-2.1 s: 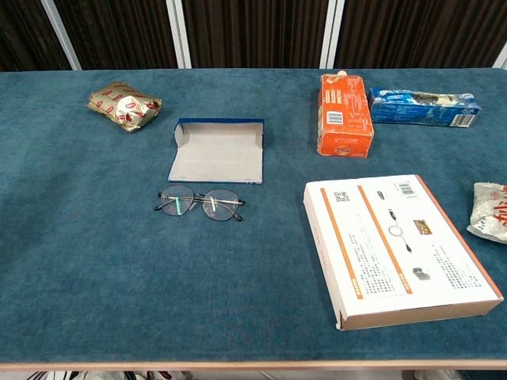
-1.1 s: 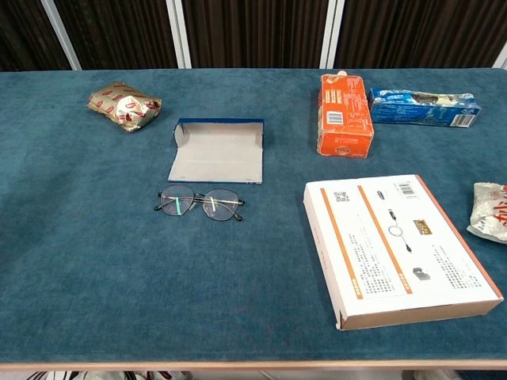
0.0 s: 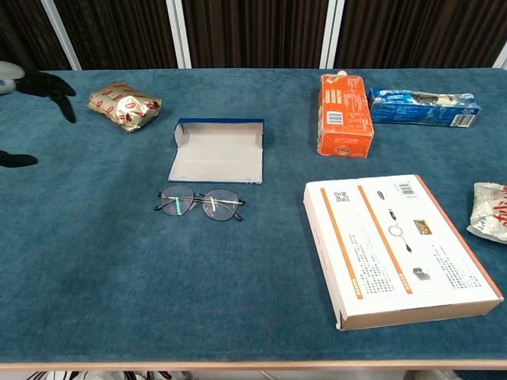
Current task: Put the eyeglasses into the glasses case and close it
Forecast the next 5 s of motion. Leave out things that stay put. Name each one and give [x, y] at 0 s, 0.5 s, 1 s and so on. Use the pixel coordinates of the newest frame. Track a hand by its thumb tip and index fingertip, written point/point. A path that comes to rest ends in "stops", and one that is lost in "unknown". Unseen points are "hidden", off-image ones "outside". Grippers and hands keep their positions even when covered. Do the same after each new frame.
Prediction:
thin-framed eyeglasses: [200, 203] [200, 203] [200, 203] [201, 203] [201, 203] [201, 202] [199, 202] [198, 200] [199, 194] [203, 179] [214, 156]
silver robot hand with black fingers: [36, 161]/[74, 121] [153, 180]/[171, 161] [188, 200]/[197, 184] [200, 203]/[205, 192] [203, 202]/[207, 193] [203, 198]/[205, 191] [201, 197]/[203, 191] [200, 197]/[201, 191] [200, 190]/[201, 185] [200, 176]/[202, 171] [207, 154]/[210, 148]

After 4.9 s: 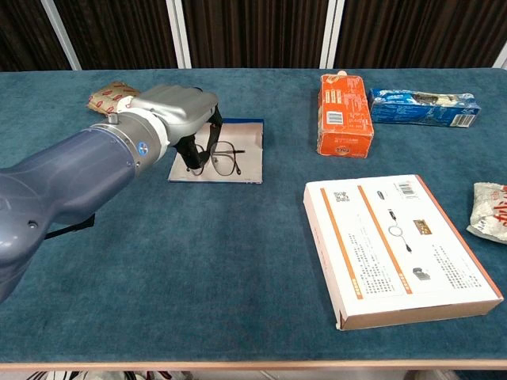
thin-framed eyeglasses: [213, 158] [215, 146] [218, 142] [219, 142] [219, 137] [216, 135] [221, 139] stops
silver robot hand with black fingers: [207, 156]/[209, 150] [210, 146]/[213, 139] [212, 143]/[215, 136] [214, 144]/[218, 136] [215, 139]/[218, 131] [212, 138]/[215, 129] [213, 138]/[219, 122] [214, 133]/[223, 102] [208, 108]/[218, 75] [189, 110]/[205, 72] [190, 145]/[215, 104]

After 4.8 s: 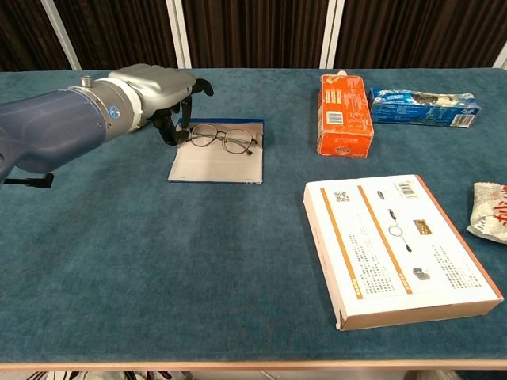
silver robot hand with black fingers: [186, 135]/[211, 94] [195, 159]/[221, 118] [194, 166]/[217, 126] [197, 169]/[220, 129] [196, 169]/[218, 130] [197, 170]/[216, 133] [200, 171]/[219, 135] [204, 171]/[222, 135] [206, 171]/[223, 135] [207, 167]/[223, 131] [211, 166]/[227, 129]

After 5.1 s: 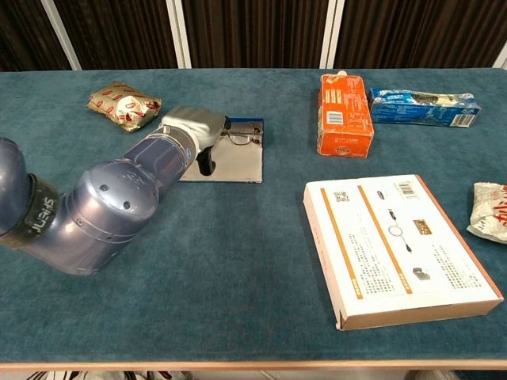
blue glasses case: [217, 149] [217, 149] [217, 149] [217, 149] [217, 149] [217, 149] [217, 149] [217, 149] [217, 149] [219, 145] [223, 138]
silver robot hand with black fingers: [212, 166]/[228, 128] [196, 161]/[219, 112] [177, 168]/[204, 113] [170, 185]/[199, 133] [185, 193]/[212, 147] [190, 190]/[213, 154] [190, 189]/[210, 157] [189, 188]/[209, 157] [190, 185]/[208, 158] [193, 179]/[208, 154] [196, 165]/[210, 142]

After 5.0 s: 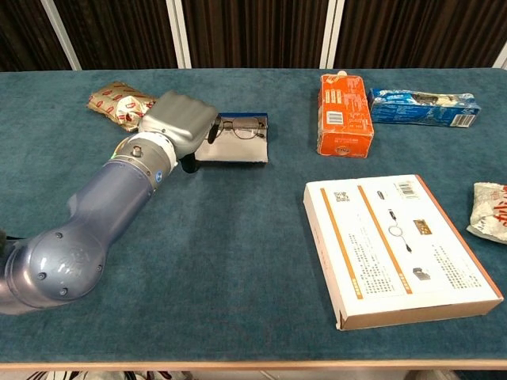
thin-framed eyeglasses: [229, 127] [230, 127] [230, 127] [229, 127] [226, 129] [207, 141] [191, 152] hidden hidden hidden hidden
blue glasses case: [223, 138] [223, 133] [223, 133] [223, 133] [220, 135] [200, 146] [185, 158] [200, 154] [200, 149] [203, 148] [202, 154]
silver robot hand with black fingers: [196, 165]/[210, 142] [193, 139]/[200, 125] [185, 146]/[195, 130] [187, 152]/[196, 138] [182, 151]/[190, 138] [159, 153]/[165, 140] [143, 161]/[149, 147] [161, 149]/[166, 134] [162, 133]/[166, 121] [169, 133]/[173, 120] [169, 131]/[176, 96]

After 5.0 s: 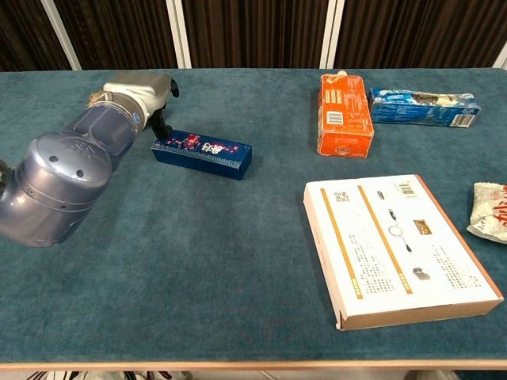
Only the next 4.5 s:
silver robot hand with black fingers: [169, 131]/[176, 96] [181, 142]/[198, 90] [176, 159]/[206, 108] [185, 168]/[217, 120] [189, 169]/[219, 125] [187, 165]/[215, 126] [187, 163]/[213, 126] [186, 162]/[212, 126] [182, 158]/[212, 110] [95, 115]/[126, 45]

